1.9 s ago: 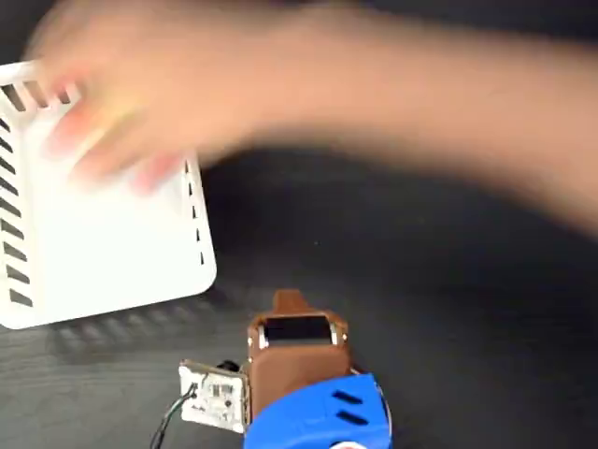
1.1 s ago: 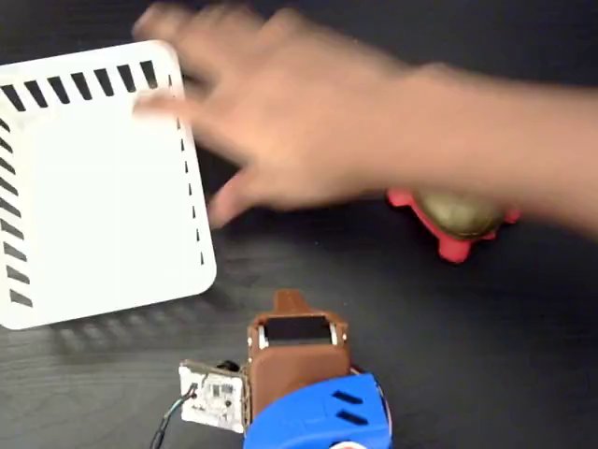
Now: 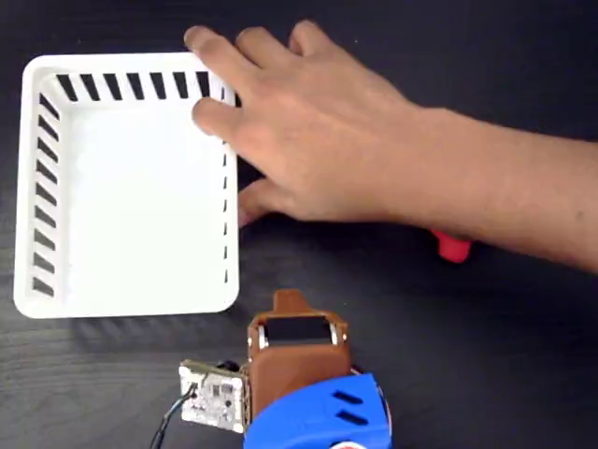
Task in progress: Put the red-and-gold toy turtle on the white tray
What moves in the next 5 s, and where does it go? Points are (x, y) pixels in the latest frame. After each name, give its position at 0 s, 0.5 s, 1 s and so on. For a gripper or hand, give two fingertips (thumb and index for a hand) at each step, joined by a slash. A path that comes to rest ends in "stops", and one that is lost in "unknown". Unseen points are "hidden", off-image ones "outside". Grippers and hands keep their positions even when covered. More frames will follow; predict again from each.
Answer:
white slotted plastic tray: (127, 185) (116, 163) (104, 141) (110, 132) (102, 120) (93, 111) stops
human hand: (233, 221)/(197, 118) (219, 194)/(189, 86) (206, 168)/(179, 56) (215, 151)/(171, 39) (208, 147)/(162, 29) (247, 130)/(209, 23) (367, 90)/(345, 21) outside outside outside outside

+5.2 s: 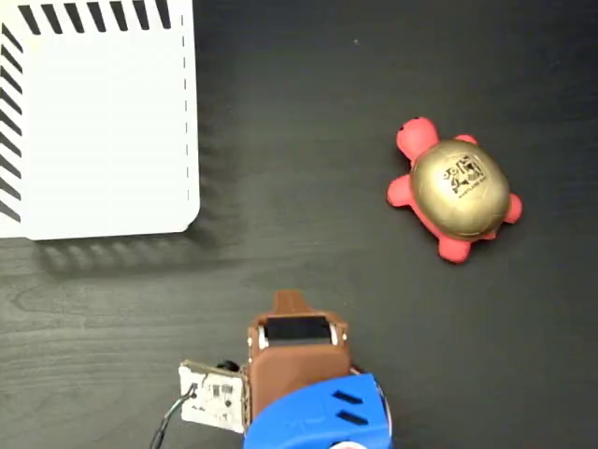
brown robot gripper: (288, 293)/(291, 302) (288, 293)/(291, 302) (288, 293)/(291, 302) (288, 293)/(291, 302) (288, 293)/(291, 302) (292, 279)/(294, 288) (296, 266)/(298, 275) (349, 222)/(353, 231) (410, 187)/(428, 201) (431, 177)/(468, 198) (430, 176)/(489, 202)

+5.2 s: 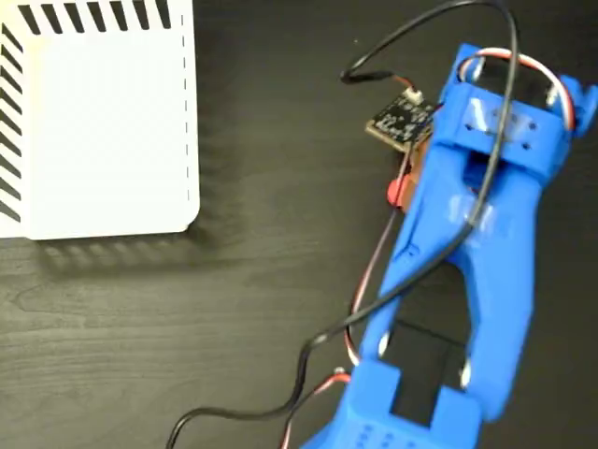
red-and-gold toy turtle: (454, 188) hidden hidden (460, 180) (390, 109) (272, 42) (65, 66) (75, 81) (85, 96) (99, 108) (106, 109)
brown robot gripper: (430, 175)/(497, 204) (430, 181)/(494, 200) (431, 181)/(493, 195) (431, 180)/(492, 189) (364, 108)/(425, 117) (249, 44)/(310, 49) (44, 81)/(99, 60) (52, 96)/(108, 72) (60, 111)/(116, 84) (64, 122)/(128, 91) (61, 105)/(118, 82)

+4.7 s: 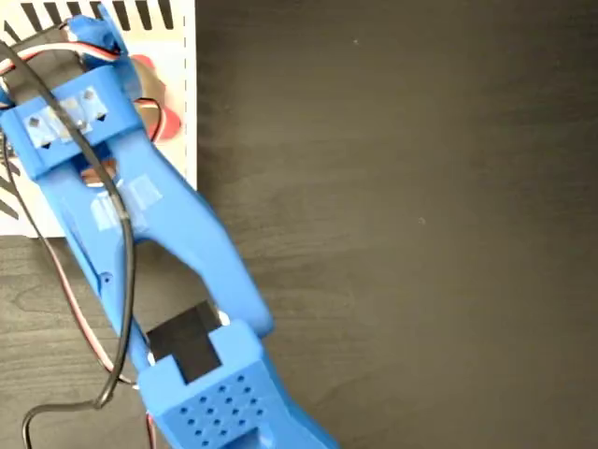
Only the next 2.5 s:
brown robot gripper: (64, 122)/(134, 90) (63, 96)/(113, 79) (114, 56)/(129, 75) (242, 201)/(246, 212) (264, 247)/(267, 257) (278, 286)/(281, 295)

